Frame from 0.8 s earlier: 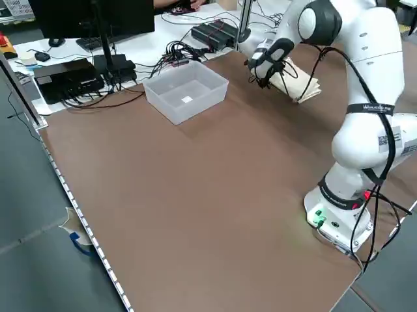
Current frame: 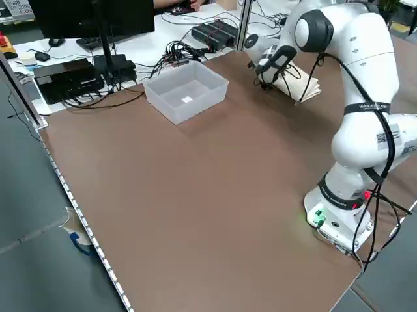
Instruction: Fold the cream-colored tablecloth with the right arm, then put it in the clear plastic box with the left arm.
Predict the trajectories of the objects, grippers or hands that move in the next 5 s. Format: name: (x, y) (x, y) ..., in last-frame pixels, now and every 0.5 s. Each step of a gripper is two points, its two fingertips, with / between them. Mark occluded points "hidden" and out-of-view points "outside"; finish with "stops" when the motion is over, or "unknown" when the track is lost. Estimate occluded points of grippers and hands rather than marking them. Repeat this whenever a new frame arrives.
cream-colored folded tablecloth: (294, 80) (295, 80) (297, 79) (296, 78) (292, 76) (286, 75) (271, 73) (249, 73) (217, 74) (208, 80) (200, 84)
black robot gripper: (272, 84)/(286, 70) (276, 80)/(286, 70) (279, 76)/(286, 71) (280, 72)/(284, 68) (277, 66)/(281, 63) (272, 60)/(276, 57) (258, 55)/(262, 52) (240, 51)/(245, 49) (217, 50)/(223, 47) (206, 58)/(213, 56) (197, 65)/(205, 64)

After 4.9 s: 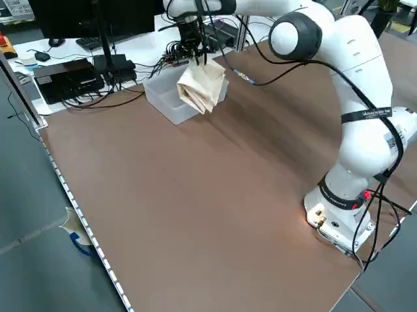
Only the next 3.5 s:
cream-colored folded tablecloth: (201, 84) (193, 84) (185, 84) (177, 84) stops
black robot gripper: (198, 65)/(205, 64) (194, 66)/(204, 65) (189, 66)/(202, 67) (184, 67)/(201, 68) (202, 49)/(219, 48) (220, 30)/(238, 27) (238, 12)/(256, 6) (244, 10)/(263, 4)

